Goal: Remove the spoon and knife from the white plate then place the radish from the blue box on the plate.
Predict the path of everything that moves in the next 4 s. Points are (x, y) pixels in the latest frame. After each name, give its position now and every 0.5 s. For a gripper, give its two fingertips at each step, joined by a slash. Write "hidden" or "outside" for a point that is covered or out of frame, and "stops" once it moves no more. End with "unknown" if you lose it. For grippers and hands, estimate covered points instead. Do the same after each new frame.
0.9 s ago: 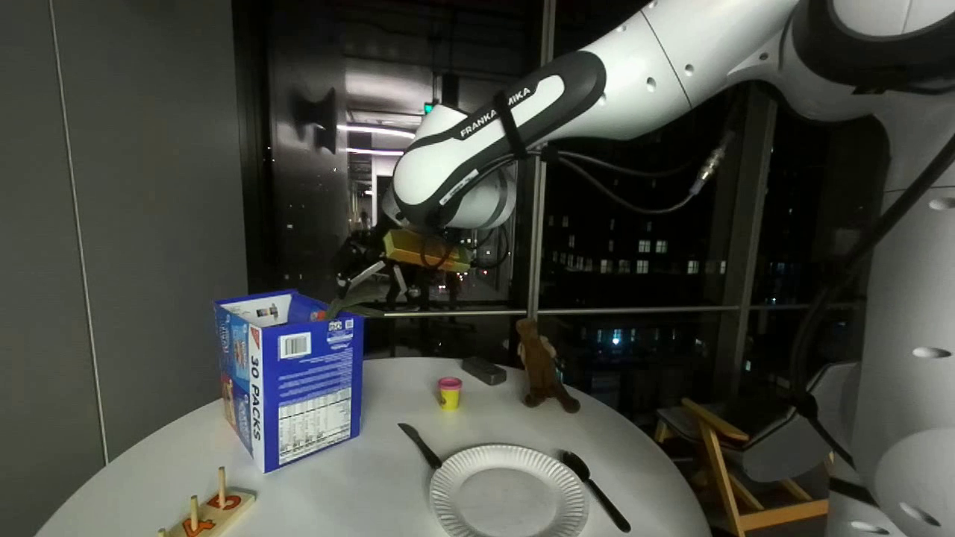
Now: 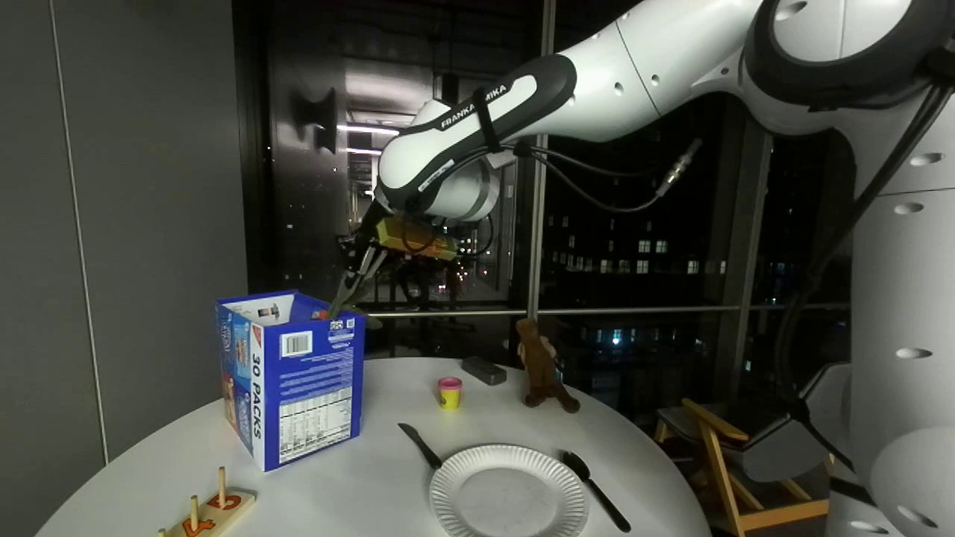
red plush radish with green leaves: (324, 357) (343, 265) (389, 210) (451, 281) (490, 350) (506, 414) (498, 449) (479, 461) (459, 473)
gripper: (353, 286)/(350, 286) (351, 209)/(347, 208) (401, 157)/(397, 156) (464, 217)/(459, 217) (496, 285)/(492, 285) (505, 343)/(501, 344) (500, 392)/(496, 392) (498, 390)/(481, 390) (512, 346)/(473, 342)

